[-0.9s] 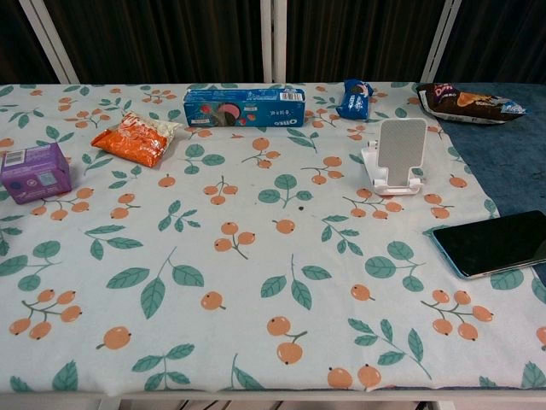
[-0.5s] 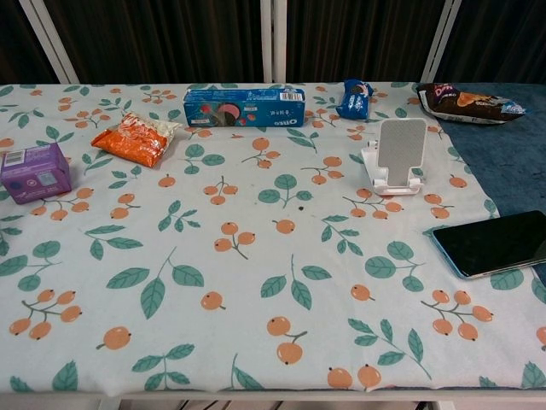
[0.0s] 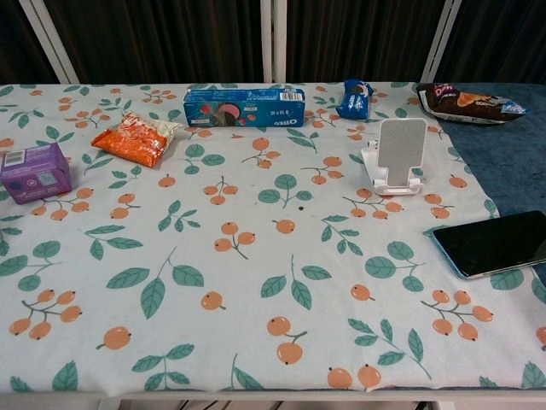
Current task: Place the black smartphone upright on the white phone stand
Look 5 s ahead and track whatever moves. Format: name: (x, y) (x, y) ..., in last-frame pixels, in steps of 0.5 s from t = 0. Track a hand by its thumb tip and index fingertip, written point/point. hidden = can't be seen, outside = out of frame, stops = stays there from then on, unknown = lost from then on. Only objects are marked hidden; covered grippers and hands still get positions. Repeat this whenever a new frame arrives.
black smartphone: (501, 243) (501, 243) (501, 243) (501, 243) (501, 243) (496, 240) (493, 234) (498, 194) (505, 79) (458, 75) (441, 100)
five-fingered robot hand: outside outside (539, 267)/(478, 189) (530, 269)/(474, 191) (529, 266)/(475, 191) (526, 262)/(473, 186) (525, 257)/(478, 192) (528, 219)/(482, 157) (532, 100)/(483, 38) (479, 55)/(428, 24) (464, 73)/(385, 37)

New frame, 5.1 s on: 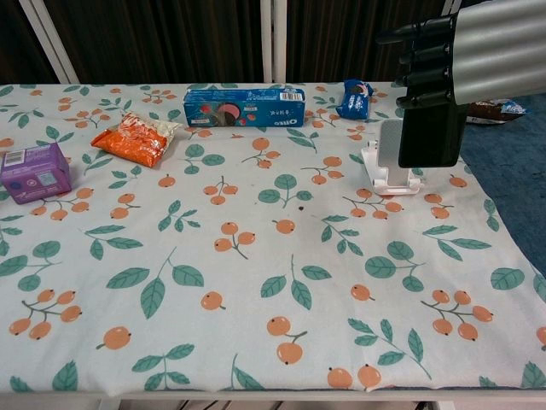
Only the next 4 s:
black smartphone: (438, 105) (421, 114) (415, 116) (414, 125) (409, 128) (410, 129) (411, 124) stops
five-fingered robot hand: (461, 77)/(376, 39) (446, 88)/(361, 54) (440, 91)/(354, 61) (439, 100)/(353, 71) (436, 104)/(349, 74) (438, 104)/(351, 75) (447, 96)/(356, 66) (522, 24)/(447, 6) outside

